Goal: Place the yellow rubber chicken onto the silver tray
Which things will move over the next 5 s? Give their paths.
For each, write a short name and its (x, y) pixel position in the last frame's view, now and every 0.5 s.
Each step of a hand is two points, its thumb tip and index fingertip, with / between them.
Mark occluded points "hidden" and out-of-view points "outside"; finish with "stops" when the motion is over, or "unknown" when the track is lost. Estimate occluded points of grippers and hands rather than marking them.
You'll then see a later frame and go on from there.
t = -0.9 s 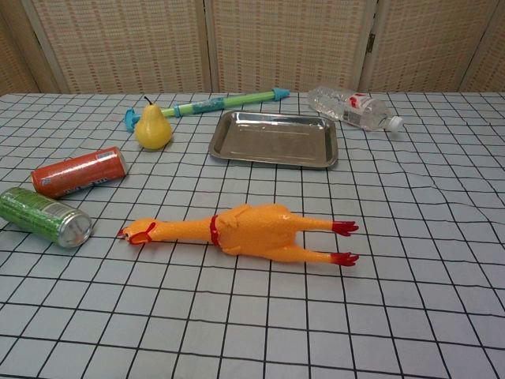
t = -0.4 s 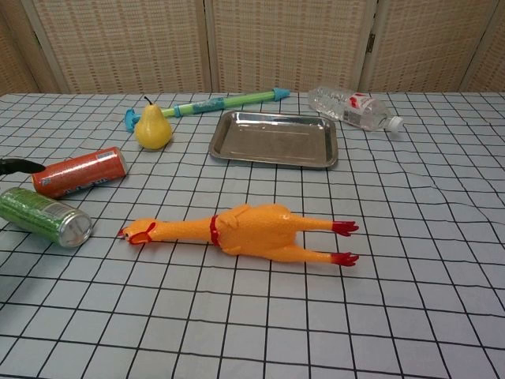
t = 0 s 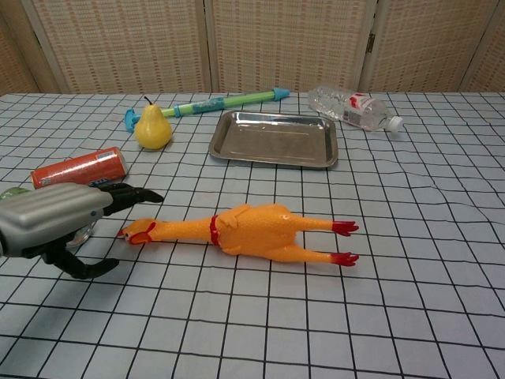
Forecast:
yellow rubber chicken: (246, 233) (246, 233) (258, 231) (272, 212) (278, 184) (290, 173) (289, 165) (282, 160) (291, 163) (300, 163) (295, 157)
left robot hand: (118, 261)/(163, 199) (161, 259)/(196, 211) (186, 238)/(203, 216) (197, 218)/(209, 199) (198, 197)/(209, 175) (206, 189)/(216, 164) (201, 182)/(208, 158) (194, 175)/(199, 153) (200, 177)/(206, 153) (205, 176)/(211, 152) (197, 163)/(203, 141)
right robot hand: outside outside outside outside (425, 208)/(357, 103) (334, 214)/(287, 120) (317, 197)/(292, 123) (321, 202)/(284, 109) (327, 210)/(277, 103) (312, 191)/(292, 125) (309, 181)/(292, 118)

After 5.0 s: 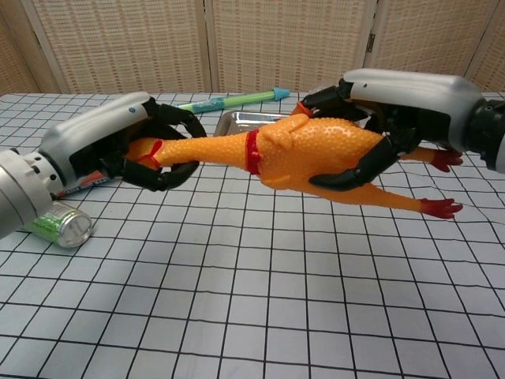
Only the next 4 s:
yellow rubber chicken: (295, 157) (242, 131) (237, 132) (241, 119) (259, 118) (274, 127) (267, 142) stops
silver tray: (274, 140) (274, 140) (274, 140) (274, 140) (277, 140) (290, 142) stops
left robot hand: (197, 163)/(203, 141) (160, 140)/(165, 120) (166, 136)/(169, 118) (183, 123)/(182, 108) (207, 124)/(202, 109) (220, 130)/(221, 108) (230, 143)/(235, 104) (245, 137)/(255, 89) (84, 145)/(104, 75)
right robot hand: (309, 181)/(292, 118) (351, 186)/(294, 69) outside outside outside outside outside outside outside

